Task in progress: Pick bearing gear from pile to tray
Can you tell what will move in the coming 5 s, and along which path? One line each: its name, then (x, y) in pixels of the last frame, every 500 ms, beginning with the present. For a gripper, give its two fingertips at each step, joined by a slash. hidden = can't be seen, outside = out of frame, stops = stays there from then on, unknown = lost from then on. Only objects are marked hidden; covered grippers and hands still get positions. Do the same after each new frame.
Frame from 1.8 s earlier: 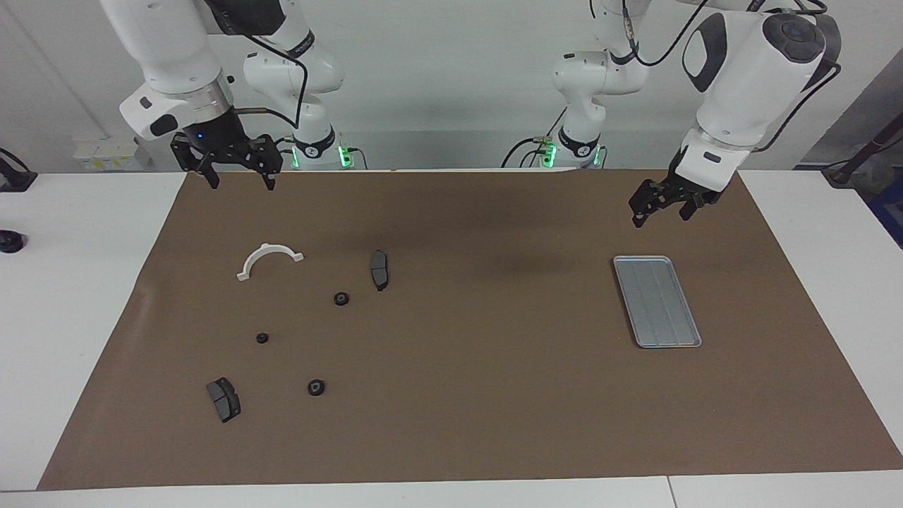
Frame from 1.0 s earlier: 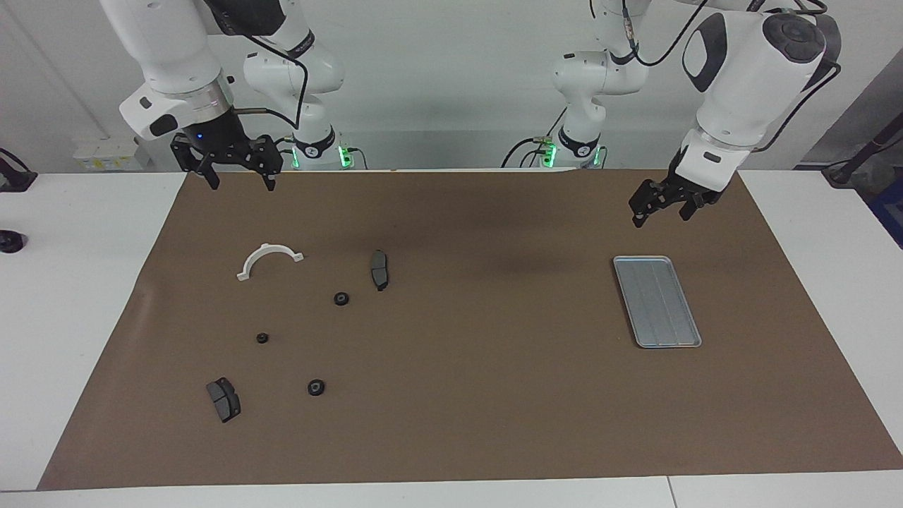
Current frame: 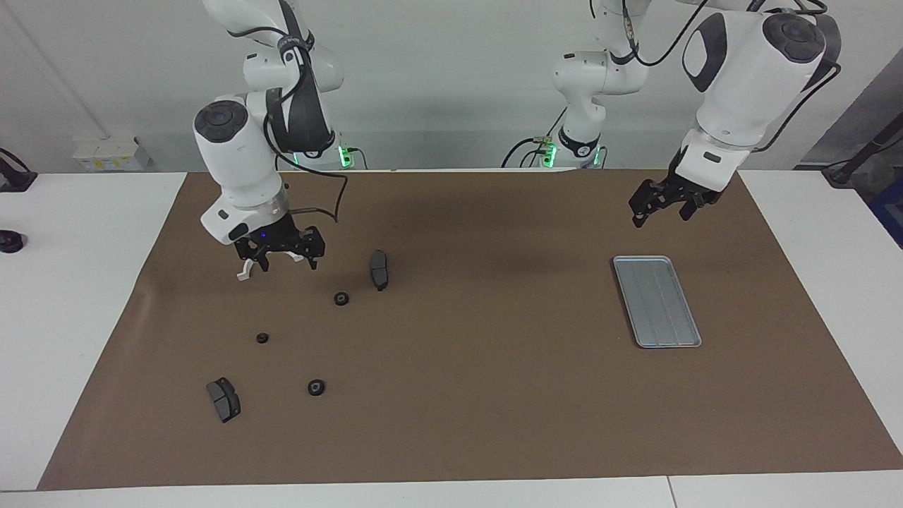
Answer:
black bearing gear: (341, 299) (341, 299) (341, 299) (341, 299) (341, 300) (346, 301) (397, 292) (470, 290) (505, 283) (514, 279) (514, 279)
robot's right gripper: (268, 268)/(312, 266) (297, 296)/(338, 293) (318, 307)/(350, 303) (328, 303)/(354, 301) (334, 303)/(348, 302) (337, 307)/(351, 307) (388, 298)/(403, 298) (470, 294)/(484, 295) (503, 291)/(517, 292) (507, 281)/(521, 281) (489, 279)/(528, 279)

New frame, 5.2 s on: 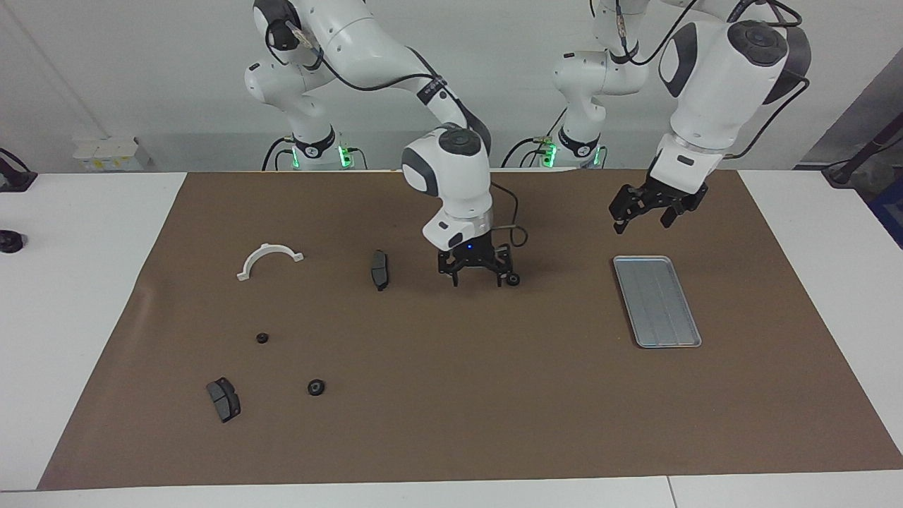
black bearing gear: (514, 279) (514, 279) (514, 279) (514, 279) (514, 279) (514, 279) (552, 287) (629, 296) (662, 288) (659, 282) (656, 289)
small black bearing gear: (262, 337) (262, 337) (262, 337) (262, 337) (262, 337) (262, 337) (267, 335) (315, 318) (422, 295) (501, 284) (512, 295)
robot's left gripper: (620, 230)/(664, 224) (535, 252)/(578, 248) (496, 273)/(533, 272) (492, 281)/(527, 280) (498, 280)/(523, 279) (505, 280)/(518, 280) (537, 291)/(551, 290) (639, 300)/(653, 299) (658, 287)/(671, 287) (655, 282)/(668, 282) (652, 283)/(671, 283)
robot's right gripper: (457, 284)/(497, 285) (358, 290)/(400, 291) (271, 311)/(314, 309) (243, 332)/(284, 331) (247, 334)/(278, 335) (250, 340)/(276, 340) (258, 340)/(268, 340) (310, 322)/(320, 321) (419, 295)/(429, 294) (497, 287)/(507, 286) (505, 292)/(521, 291)

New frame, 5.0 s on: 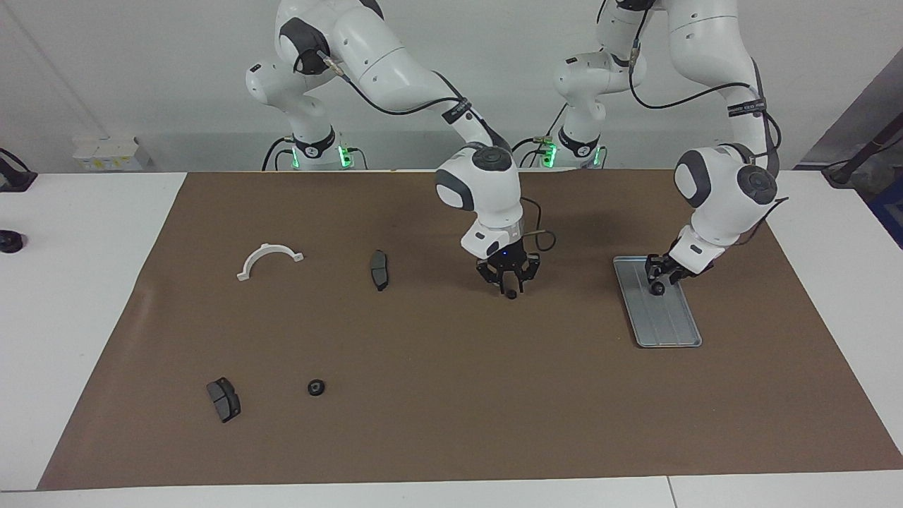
small black bearing gear: (512, 295) (512, 295) (512, 295) (512, 295) (512, 295) (512, 295) (522, 298) (576, 310) (643, 313) (656, 311) (664, 306)
black bearing gear: (316, 387) (316, 387) (316, 387) (316, 387) (316, 387) (316, 387) (316, 387) (319, 386) (343, 373) (416, 315) (474, 281)
robot's left gripper: (653, 283)/(671, 283) (648, 285)/(672, 285) (573, 292)/(597, 292) (509, 295)/(532, 296) (500, 296)/(519, 298) (502, 292)/(513, 293) (509, 294)/(517, 295) (576, 311)/(585, 310) (645, 310)/(654, 309) (649, 306)/(666, 305) (636, 310)/(662, 309)
robot's right gripper: (505, 292)/(520, 291) (482, 296)/(521, 295) (388, 342)/(432, 343) (330, 370)/(375, 368) (295, 383)/(339, 380) (295, 391)/(329, 388) (297, 392)/(329, 390) (308, 392)/(325, 391) (330, 381)/(346, 380) (412, 317)/(428, 317) (473, 282)/(488, 283)

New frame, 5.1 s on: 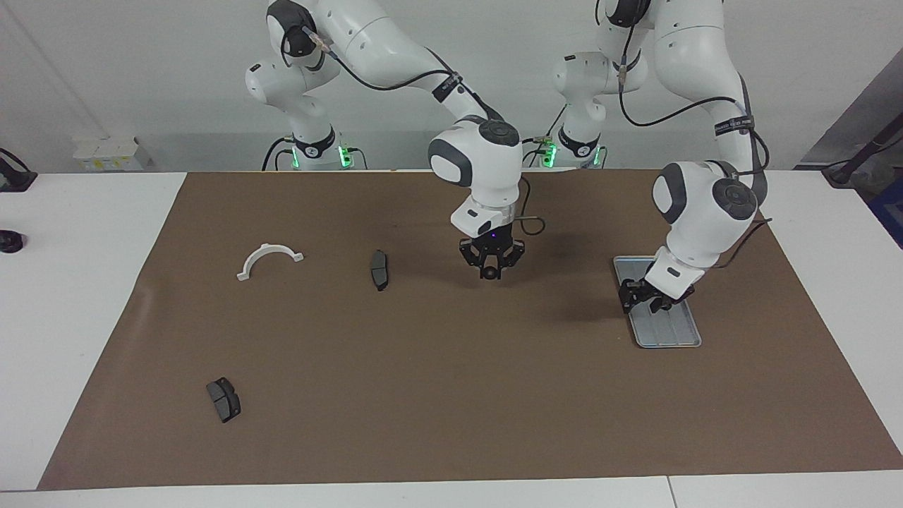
black bearing gear: (490, 272) (501, 274) (502, 278) hidden hidden hidden hidden (504, 278) (515, 283) (567, 299) (632, 302)
robot's left gripper: (627, 311)/(653, 311) (592, 319)/(617, 318) (581, 323)/(606, 321) (524, 314)/(549, 313) (499, 300)/(522, 300) (497, 290)/(517, 290) (493, 285)/(513, 284) (495, 282)/(510, 282) (499, 284)/(512, 283) (563, 306)/(576, 303) (643, 310)/(656, 308)
robot's right gripper: (483, 277)/(498, 277) (497, 278)/(511, 277) (481, 280)/(515, 280) (398, 272)/(439, 276) (313, 252)/(356, 260) (240, 222)/(288, 227) (204, 208)/(257, 212) (209, 195)/(262, 200) (218, 196)/(269, 200) stops

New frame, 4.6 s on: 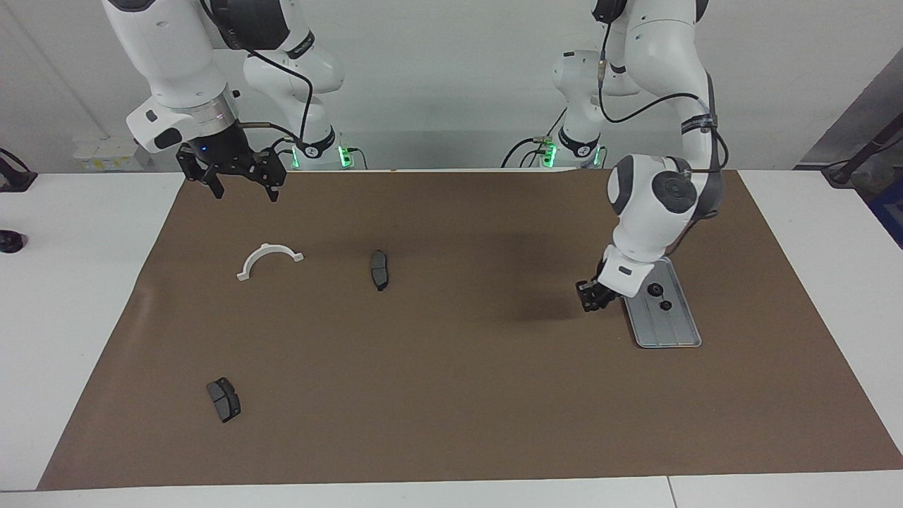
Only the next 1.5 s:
black bearing gear: (591, 303) (646, 301) stops
robot's left gripper: (586, 309)/(599, 307) (650, 307)/(663, 306) (641, 304)/(669, 302) (664, 289)/(697, 288)

